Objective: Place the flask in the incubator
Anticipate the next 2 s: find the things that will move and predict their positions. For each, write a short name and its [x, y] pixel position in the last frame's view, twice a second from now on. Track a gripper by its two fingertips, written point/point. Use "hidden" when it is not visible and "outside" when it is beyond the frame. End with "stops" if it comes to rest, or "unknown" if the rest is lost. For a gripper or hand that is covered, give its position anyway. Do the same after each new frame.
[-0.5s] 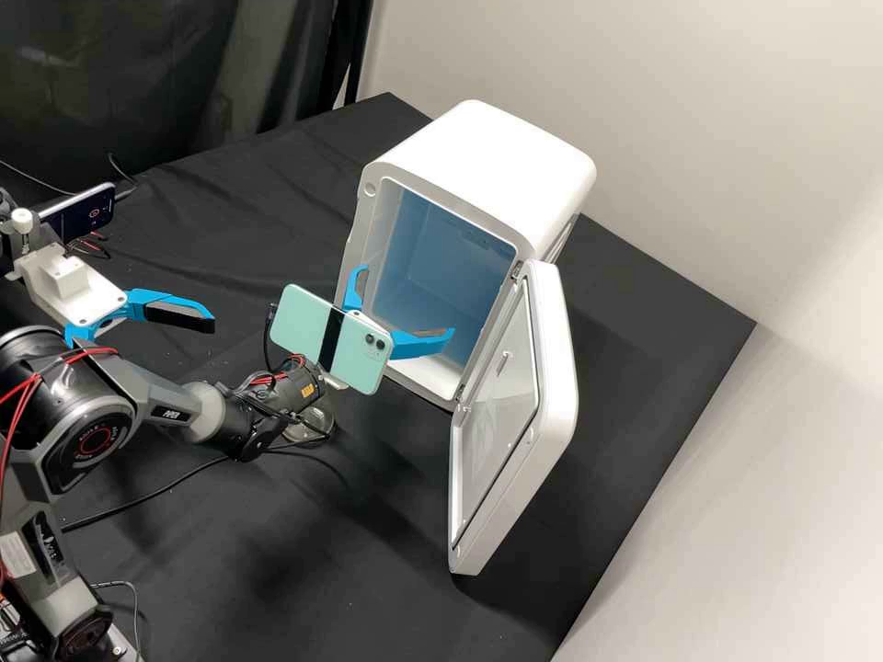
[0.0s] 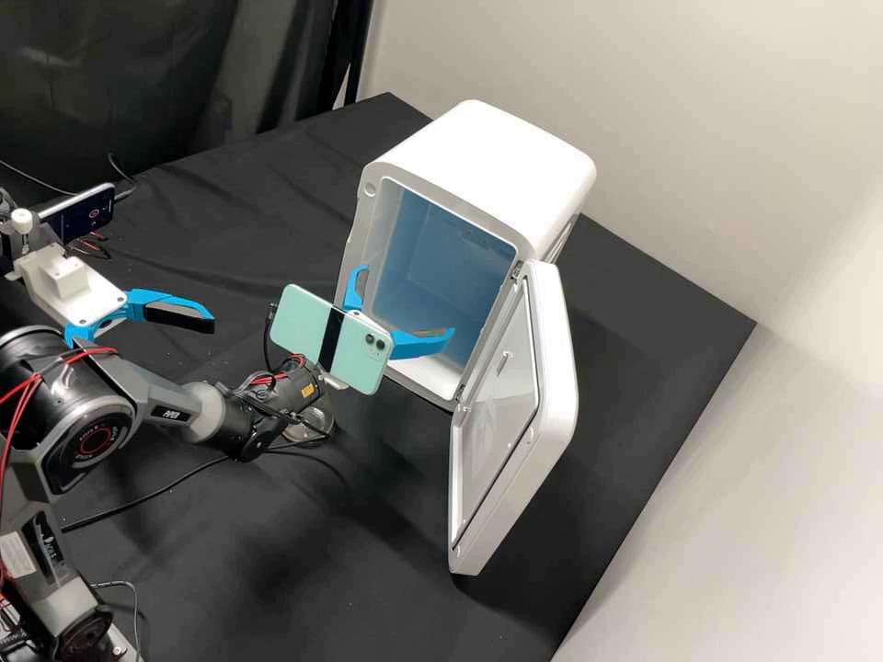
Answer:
robot's left gripper: [96, 389]/[205, 317] [107, 373]/[199, 304] [127, 338]/[206, 273] [148, 338]/[215, 274] [148, 338]/[215, 275]

